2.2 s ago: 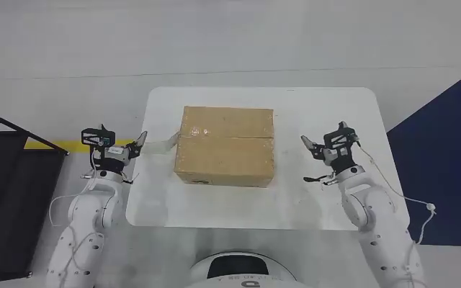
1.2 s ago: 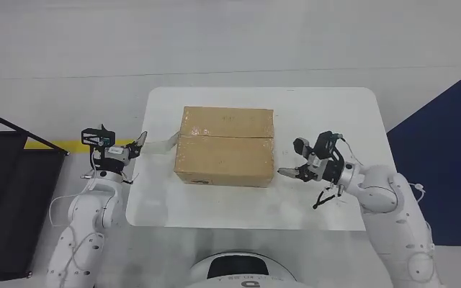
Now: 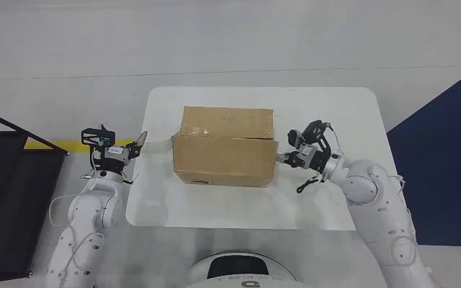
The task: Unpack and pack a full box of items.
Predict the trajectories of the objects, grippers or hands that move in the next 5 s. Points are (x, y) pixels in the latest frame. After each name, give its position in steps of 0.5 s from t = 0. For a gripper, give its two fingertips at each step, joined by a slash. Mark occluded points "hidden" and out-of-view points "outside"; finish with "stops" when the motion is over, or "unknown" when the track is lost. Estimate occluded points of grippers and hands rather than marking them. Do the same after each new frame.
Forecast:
robot's right gripper: (268, 159)/(288, 134) (272, 177)/(284, 146) (270, 190)/(284, 156) (273, 184)/(288, 151) (259, 164)/(279, 131) (253, 142)/(281, 114) (253, 99)/(291, 74) (247, 108)/(280, 79) (259, 138)/(286, 106) (257, 99)/(296, 73) (254, 99)/(287, 78)

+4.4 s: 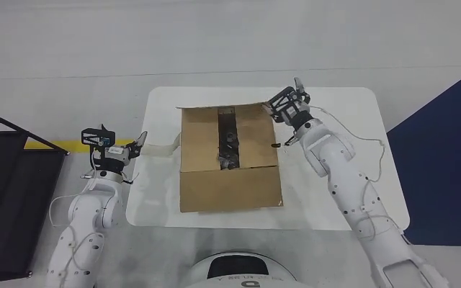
robot's left gripper: (100, 126)/(148, 133) (100, 126)/(148, 133) (100, 126)/(148, 133) (100, 126)/(148, 133) (100, 126)/(148, 133) (100, 126)/(148, 133) (84, 125)/(132, 127) (72, 125)/(129, 131) (112, 124)/(157, 137) (124, 127)/(164, 142) (112, 107)/(160, 126)
robot's right gripper: (259, 108)/(296, 80) (254, 98)/(287, 77) (250, 92)/(286, 73) (237, 117)/(263, 93) (208, 154)/(230, 135) (195, 143)/(205, 132) (167, 158)/(175, 141) (156, 167)/(168, 147) (181, 149)/(189, 115) (247, 153)/(259, 120) (274, 139)/(286, 127)

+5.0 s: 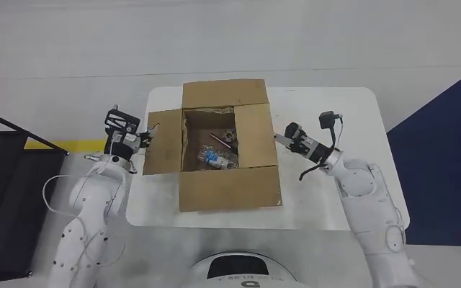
robot's left gripper: (112, 107)/(160, 126) (184, 113)/(214, 146) (213, 115)/(236, 149) (224, 92)/(257, 127) (262, 97)/(286, 135) (231, 70)/(271, 103) (113, 86)/(168, 98) (108, 108)/(156, 116) (120, 113)/(164, 122) stops
robot's right gripper: (274, 139)/(286, 127) (272, 147)/(277, 137) (273, 147)/(274, 138) (293, 143)/(285, 135) (357, 151)/(344, 139) (352, 136)/(345, 117) (278, 140)/(290, 123) (271, 129)/(287, 112) (231, 147)/(249, 118) (211, 170)/(228, 141) (207, 173)/(224, 144)

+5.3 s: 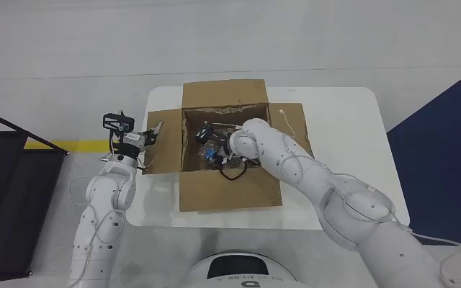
clear plastic bottle with blue label: (222, 157) (219, 145) (215, 135) (221, 135) (343, 119) (357, 144) (348, 150) (343, 152) (343, 155) (344, 157) hidden
robot's right gripper: (209, 167)/(223, 145) (207, 152)/(218, 134) (206, 149)/(214, 121) (212, 150)/(221, 119) (328, 121)/(344, 108) (356, 143)/(371, 149) (336, 149)/(352, 156) (337, 140)/(361, 151) (332, 119)/(358, 118) (301, 124)/(327, 109) (225, 163)/(240, 128)

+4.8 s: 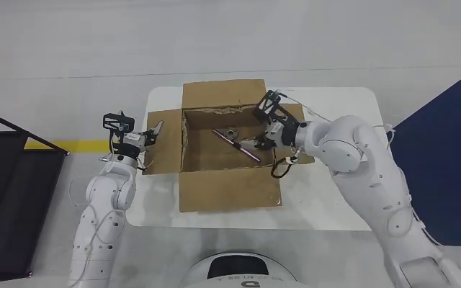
metal rod with black band: (237, 145) (237, 145) (237, 145) (236, 145) (236, 145) (232, 142) (233, 124) (306, 115) (377, 148) (363, 166) (359, 171)
robot's right gripper: (240, 148)/(264, 114) (222, 152)/(230, 135) (228, 152)/(236, 139) (227, 155)/(233, 144) (234, 149)/(235, 148) (225, 140)/(226, 139) (212, 130)/(213, 128) (299, 105)/(301, 104) (373, 145)/(374, 146) (360, 162)/(361, 162) (356, 167)/(358, 168)

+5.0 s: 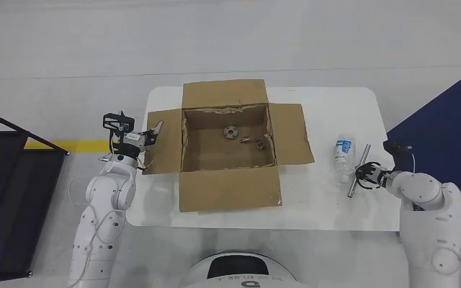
small metal pin: (246, 140) (246, 140) (246, 140) (246, 140) (246, 140) hidden hidden hidden (223, 148) (223, 156) (223, 156)
robot's right gripper: (356, 167)/(358, 168) (354, 166)/(362, 172) (360, 148)/(370, 153) (277, 142)/(297, 124) (251, 158)/(274, 119) (227, 154)/(245, 121) (234, 148)/(253, 124) (238, 150)/(252, 134) (230, 146)/(230, 146) (226, 151)/(231, 141) (221, 156)/(238, 131)

